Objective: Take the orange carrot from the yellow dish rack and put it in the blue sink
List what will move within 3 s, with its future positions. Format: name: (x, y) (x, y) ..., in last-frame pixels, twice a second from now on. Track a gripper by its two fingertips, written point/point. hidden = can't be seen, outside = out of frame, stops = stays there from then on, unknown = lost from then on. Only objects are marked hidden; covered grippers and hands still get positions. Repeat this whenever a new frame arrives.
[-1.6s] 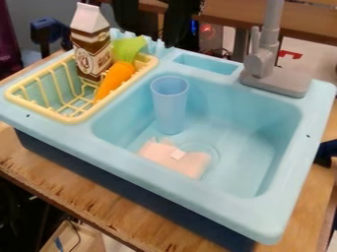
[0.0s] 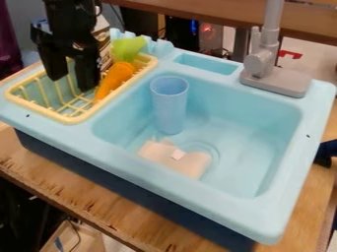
orange toy carrot: (120, 69) (119, 70) (119, 70) (118, 37) (159, 14) (239, 73) (251, 112)
black robot gripper: (57, 79)/(87, 90) (72, 93)/(98, 97) (88, 107)/(108, 104) outside (170, 34)/(192, 41) (201, 90)/(225, 99) (212, 133)/(234, 142)

